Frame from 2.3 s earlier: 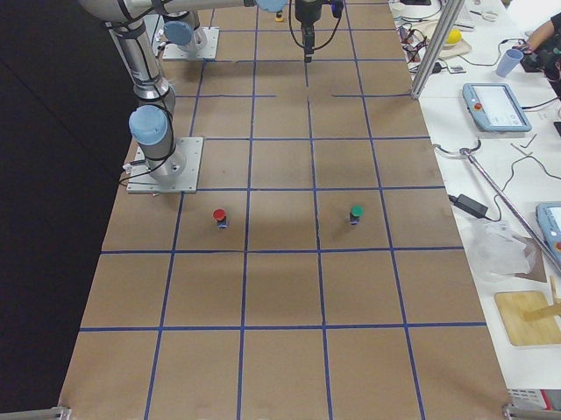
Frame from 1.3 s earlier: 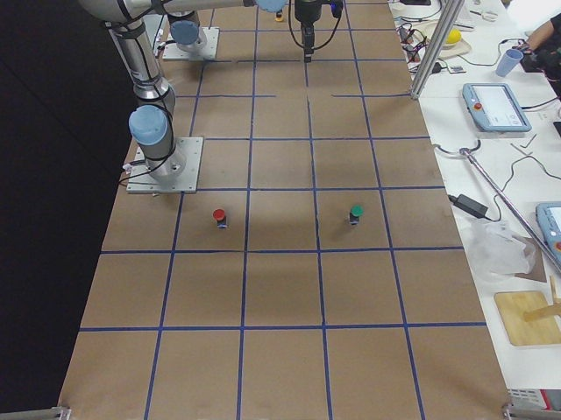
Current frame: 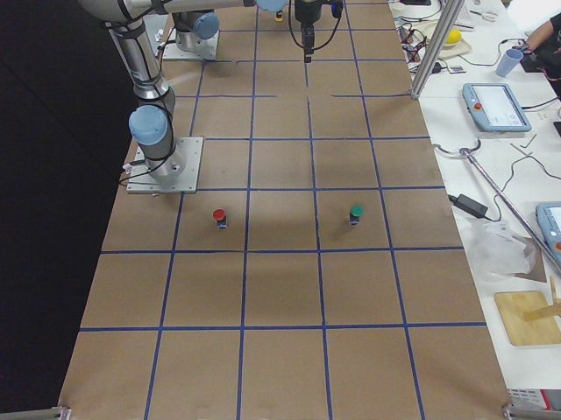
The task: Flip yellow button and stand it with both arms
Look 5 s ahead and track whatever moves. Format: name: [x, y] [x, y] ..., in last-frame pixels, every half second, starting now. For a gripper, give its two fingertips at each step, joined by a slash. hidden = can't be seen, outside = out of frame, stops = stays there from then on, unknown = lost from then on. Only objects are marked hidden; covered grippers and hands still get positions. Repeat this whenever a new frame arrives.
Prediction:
robot's left gripper: [277, 0]/[281, 8] [277, 7]/[281, 14] [278, 8]/[282, 15] [279, 9]/[282, 13] [288, 3]/[289, 7] [295, 8]/[295, 10] [295, 13]/[294, 10] [293, 9]/[292, 2] [287, 3]/outside outside outside
robot's right gripper: [306, 46]/[308, 62] [306, 45]/[308, 62] [306, 45]/[308, 62] [306, 45]/[308, 62] [306, 46]/[308, 62] [306, 46]/[308, 63] [307, 47]/[309, 64] [311, 46]/[311, 67] [310, 28]/[303, 55] outside/[308, 24] outside/[290, 11]

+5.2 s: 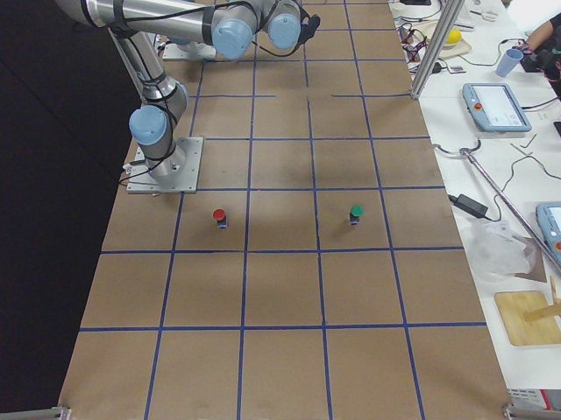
yellow push button: hidden hidden hidden hidden hidden hidden hidden hidden [284, 92] [289, 148] [292, 184]
robot's left gripper: outside outside outside outside outside outside outside [292, 8]/outside [303, 12]/[303, 3] [302, 1]/[305, 3] outside
robot's right gripper: outside/[282, 9] outside/[276, 8] outside/[276, 8] outside/[280, 1] outside/[281, 1] outside/[281, 2] [293, 7]/[286, 17] [288, 53]/[280, 63] [284, 98]/[277, 107] [290, 148]/[285, 156] [295, 194]/[290, 202]

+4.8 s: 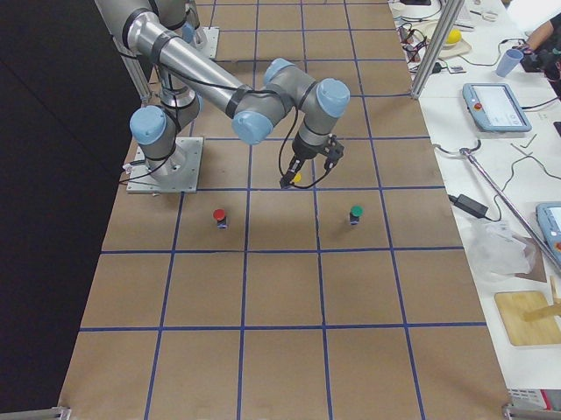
yellow push button: [293, 179] [291, 190] [290, 200] [289, 210] [286, 210] [286, 211] stops
robot's right gripper: [293, 180]/[288, 188] [297, 200]/[293, 207] [290, 205]/[285, 212] [289, 204]/[282, 209] [288, 203]/[280, 208] [289, 205]/[280, 210] [291, 207]/[282, 211] [291, 207]/[282, 211] [292, 207]/[283, 212] [295, 205]/[281, 212] [301, 194]/[285, 203]

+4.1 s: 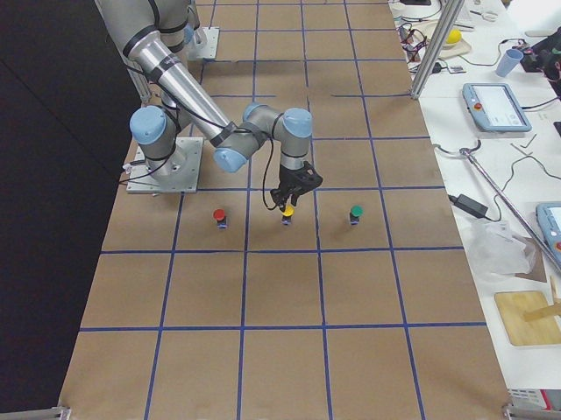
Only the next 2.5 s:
robot's right gripper: [292, 207]/[283, 212] [296, 205]/[282, 212] [302, 190]/[285, 199] [316, 139]/[303, 150] [315, 81]/[308, 93] [308, 59]/[304, 73]

